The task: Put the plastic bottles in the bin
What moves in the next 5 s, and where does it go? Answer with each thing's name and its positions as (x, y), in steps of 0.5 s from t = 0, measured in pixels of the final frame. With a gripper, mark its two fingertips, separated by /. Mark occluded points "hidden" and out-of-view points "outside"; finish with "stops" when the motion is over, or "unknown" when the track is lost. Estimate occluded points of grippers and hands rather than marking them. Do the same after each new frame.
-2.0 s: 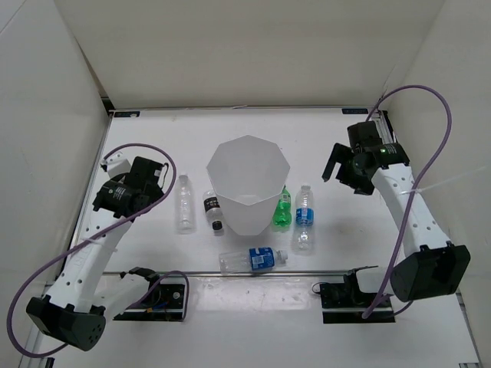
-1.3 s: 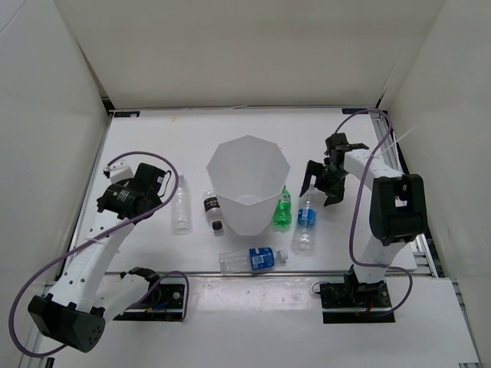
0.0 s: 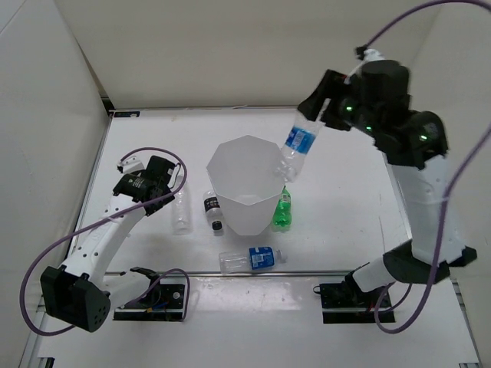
slim clear bottle with blue label: (299, 144) (242, 187) (235, 193) (240, 189) (246, 189) (250, 189) (250, 189) (250, 189) (250, 189) (250, 187) (245, 189)
clear unlabelled bottle: (181, 204) (183, 204) (183, 204) (181, 204) hidden hidden (164, 131) (219, 108) (248, 160) (242, 206) (242, 206)
robot's left gripper: (135, 215)/(159, 201) (138, 213)/(162, 199) (145, 212)/(168, 198) (149, 212)/(173, 199) (164, 205)/(186, 195) (166, 212)/(184, 203) (149, 145)/(167, 132) (212, 132)/(232, 126) (224, 145)/(253, 143) (151, 147)/(180, 134) (143, 206)/(167, 188)
robot's right gripper: (299, 106)/(321, 112) (280, 112)/(312, 116) (318, 132)/(346, 146) (323, 154)/(344, 173) (315, 154)/(335, 173) (313, 149)/(332, 168) (310, 152)/(329, 171) (309, 158)/(328, 177) (306, 170)/(325, 188) (277, 187)/(298, 198) (283, 196)/(296, 203)

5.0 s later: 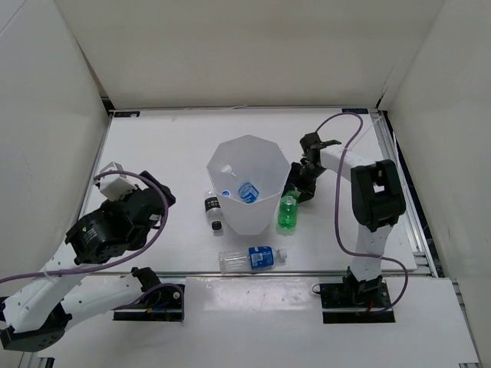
slim clear bottle with blue label: (245, 189) (245, 189) (245, 188) (245, 186) (252, 184) (257, 183) (260, 184) (262, 184) (268, 183) stops
clear unlabelled bottle: (242, 206) (242, 206) (244, 205) (246, 203) (251, 200) (256, 199) (259, 200) (261, 200) (268, 199) stops
green bottle: (288, 209) (309, 145) hidden hidden (269, 205) (273, 205) (277, 205) (278, 204) (284, 201) stops
small bottle with black label: (213, 211) (213, 211) (213, 210) (213, 210) (215, 210) (218, 215) (225, 218) (230, 222) (237, 222) (230, 212) (223, 151)
white octagonal bin: (249, 184) (249, 184) (249, 184) (249, 184) (256, 181) (260, 180) (266, 181) (267, 181) (275, 179) stops
robot's left gripper: (143, 206)/(167, 188) (152, 224)/(175, 207) (162, 220)/(186, 206) (184, 205)/(204, 192) (205, 194)/(224, 187) (213, 204)/(227, 199) (220, 205)/(224, 203) (218, 210)/(229, 206) (230, 210)/(239, 207) (220, 202)/(229, 199) (195, 118)/(207, 116)
robot's right gripper: (283, 196)/(297, 203) (314, 129)/(329, 138) (249, 126)/(278, 129) (279, 136)/(310, 138) (285, 148)/(315, 150) (289, 152)/(319, 154) (295, 153)/(325, 157) (301, 155)/(330, 161) stops

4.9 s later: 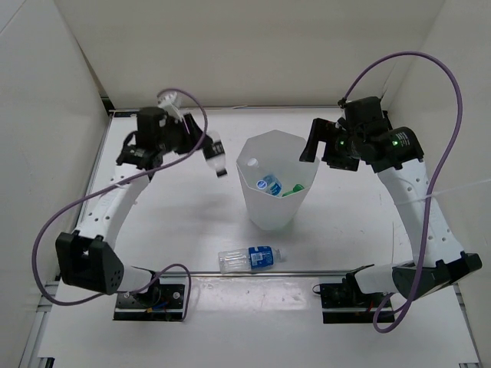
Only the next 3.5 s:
small bottle with black label: (215, 153) (251, 145) (275, 159) (282, 184) stops
wide clear bottle with blue label: (252, 258) (252, 258) (252, 258) (252, 258) (252, 258) (254, 262) (237, 250) (272, 162)
robot's left gripper: (200, 141)/(212, 139) (227, 90)/(240, 93) (247, 105)/(273, 112) (159, 117)/(190, 113) (141, 164)/(171, 155) (137, 178)/(168, 170) (128, 184)/(159, 174) (121, 183)/(151, 171)
robot's right gripper: (301, 158)/(330, 164) (306, 156)/(335, 164) (317, 150)/(347, 156) (235, 211)/(254, 186) (240, 262)/(251, 236) (235, 274)/(245, 252) (222, 256)/(229, 244) (266, 122)/(283, 114)

